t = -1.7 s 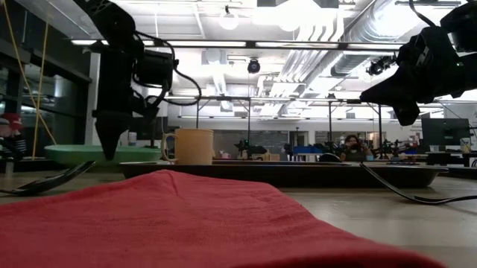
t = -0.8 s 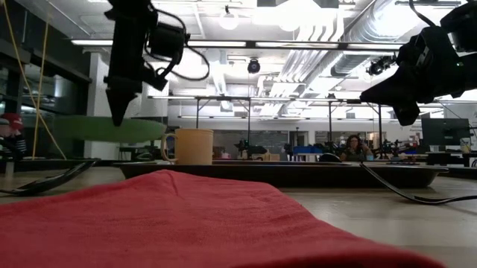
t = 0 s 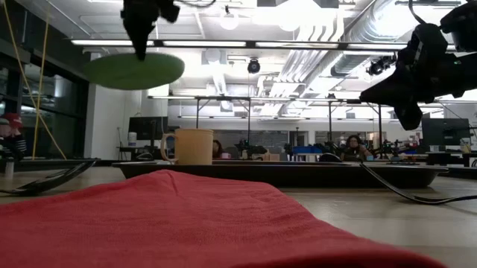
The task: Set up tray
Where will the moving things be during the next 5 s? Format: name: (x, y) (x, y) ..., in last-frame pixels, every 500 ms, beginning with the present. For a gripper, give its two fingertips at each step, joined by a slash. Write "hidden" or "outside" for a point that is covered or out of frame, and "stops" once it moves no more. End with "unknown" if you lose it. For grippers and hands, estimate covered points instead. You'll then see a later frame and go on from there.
green plate: (134, 71) (162, 58) (189, 46) (217, 35) (244, 30) (261, 30) (269, 31) (276, 33) (280, 33) (283, 36) (292, 39)
robot's left gripper: (143, 63)/(143, 63) (156, 51)/(156, 51) (177, 46)/(177, 46) (207, 25)/(207, 25) (235, 21)/(235, 21) (243, 24)/(243, 24) (248, 22)/(248, 22) (252, 34)/(251, 34) (252, 35)/(252, 35) (254, 36)/(254, 36) (261, 41)/(261, 42)
robot's right gripper: (361, 98)/(361, 98) (357, 81)/(357, 81) (357, 82)/(357, 82) (356, 53)/(356, 54) (360, 11)/(360, 11) outside outside outside/(324, 5) (312, 27)/(316, 32) (315, 35)/(319, 39) (322, 40)/(322, 41)

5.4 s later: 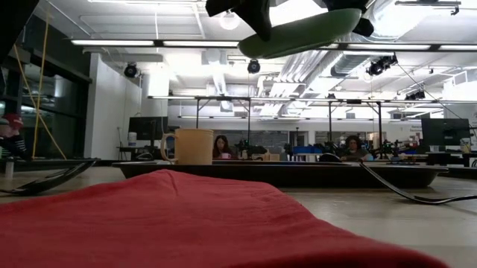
green plate: (300, 34) (300, 35) (301, 36) (303, 36) (304, 36) (321, 57) (326, 61) (325, 60) (324, 58) (323, 58) (319, 61)
robot's left gripper: (268, 37)/(268, 37) (267, 38)/(267, 38) (268, 38)/(268, 38) (270, 36)/(269, 37) (271, 34)/(269, 36) (270, 34)/(268, 37) (270, 27)/(263, 39) (231, 12)/(228, 22) outside outside outside
robot's right gripper: (321, 42)/(323, 44) (326, 46)/(326, 46) (327, 47)/(327, 47) (331, 49)/(331, 49) (332, 49)/(332, 49) (333, 50)/(333, 50) stops

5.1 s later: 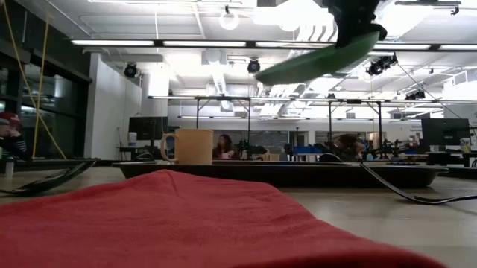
green plate: (318, 62) (316, 88) (312, 108) (300, 110) (290, 117) (284, 124) (282, 136) (280, 142) (273, 148) (266, 151) (262, 150)
robot's left gripper: outside outside (156, 10)/(157, 1) (153, 18)/(153, 5) (153, 22)/(152, 5) (155, 34)/(152, 16) (150, 40)/(146, 22) (143, 46)/(138, 28) stops
robot's right gripper: (336, 56)/(336, 56) (336, 88)/(336, 88) (337, 101)/(337, 101) (330, 111)/(330, 111) (325, 122)/(325, 122) (323, 125)/(323, 125) (322, 132)/(322, 132) (325, 142)/(325, 142) (319, 143)/(319, 143) (313, 152)/(313, 152) (308, 150)/(308, 150)

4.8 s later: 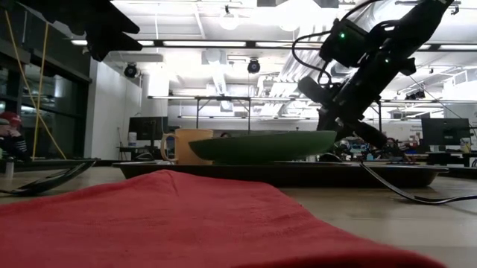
green plate: (263, 148) (259, 153) (257, 159) (257, 158) (256, 157) (256, 156) (255, 159) stops
robot's left gripper: (143, 47)/(139, 29) (143, 47)/(139, 29) (143, 47)/(139, 29) (143, 46)/(139, 28) (143, 47)/(139, 28) (142, 47)/(139, 29) (142, 48)/(138, 30) (141, 49)/(137, 31) (141, 50)/(137, 32) (141, 50)/(137, 32) (136, 54)/(131, 35)
robot's right gripper: (310, 149)/(310, 149) (307, 155)/(307, 155) (306, 159)/(306, 159) (305, 159)/(305, 159) (304, 158)/(304, 158) (302, 156)/(304, 157) (297, 151)/(305, 157) (304, 115)/(307, 119) (337, 72)/(339, 76) (371, 51)/(372, 56) (401, 49)/(402, 54)

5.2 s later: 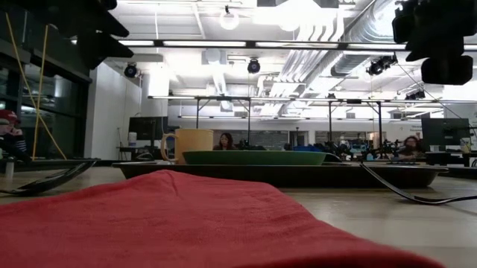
robot's left gripper: (134, 54)/(129, 33) (131, 27)/(116, 5) (118, 24)/(97, 1) (110, 47)/(88, 25) (110, 47)/(88, 25) (109, 49)/(88, 26) (108, 52)/(87, 29) (107, 54)/(87, 31) (107, 54)/(87, 31) (105, 58)/(86, 34) (105, 60)/(85, 36)
robot's right gripper: (409, 49)/(410, 55) (430, 50)/(430, 55) (447, 49)/(447, 55) outside outside outside outside outside outside outside outside

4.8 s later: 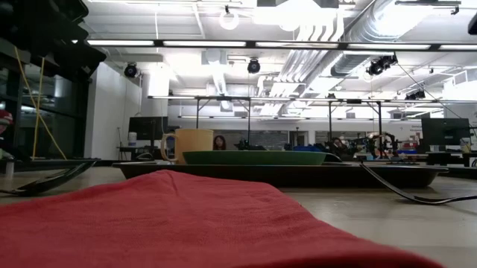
robot's left gripper: (105, 58)/(86, 34) (104, 61)/(85, 38) (104, 61)/(84, 38) (104, 63)/(84, 40) (103, 64)/(83, 42) (102, 66)/(82, 44) stops

